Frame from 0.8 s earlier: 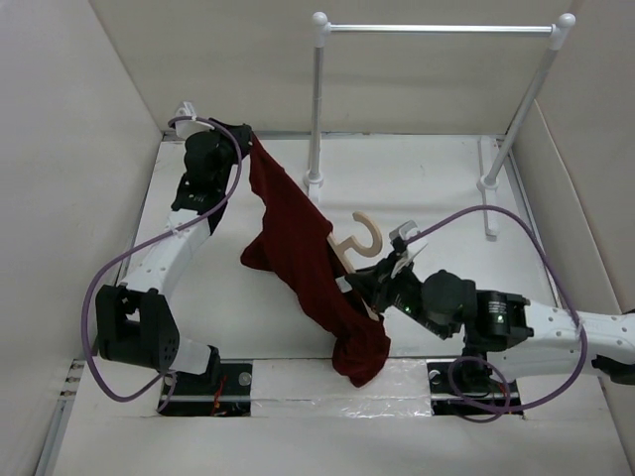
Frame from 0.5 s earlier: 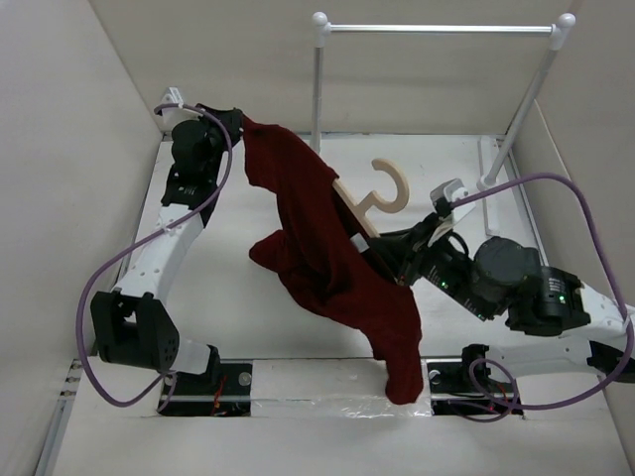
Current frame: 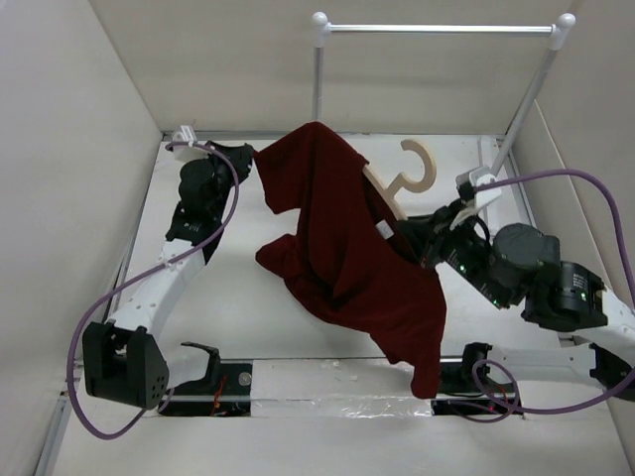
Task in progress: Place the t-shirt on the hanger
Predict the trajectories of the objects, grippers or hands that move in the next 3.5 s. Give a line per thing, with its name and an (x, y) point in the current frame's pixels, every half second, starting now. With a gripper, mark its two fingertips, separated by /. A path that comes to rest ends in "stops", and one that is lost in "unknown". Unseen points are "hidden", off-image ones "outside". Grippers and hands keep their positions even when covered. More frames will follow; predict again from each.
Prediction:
dark red t-shirt: (350, 248) (376, 235) (404, 218) (431, 194) (454, 172) (457, 169) (457, 165) (462, 165)
wooden hanger: (389, 201) (418, 170) (453, 139) (482, 104) (508, 70) (518, 71) (517, 72) (519, 77)
robot's left gripper: (246, 146)/(246, 146) (252, 173)/(252, 173) (255, 192)/(258, 192) (278, 230)/(280, 230) (280, 231)/(282, 231) (280, 231)/(283, 231) (281, 232)/(284, 232) (277, 231)/(288, 233)
robot's right gripper: (399, 215)/(400, 214) (411, 185)/(412, 184) (469, 146)/(471, 146) (511, 79)/(513, 80) (507, 84)/(508, 85) (514, 82)/(516, 83) (508, 88)/(523, 92) (504, 81)/(543, 92)

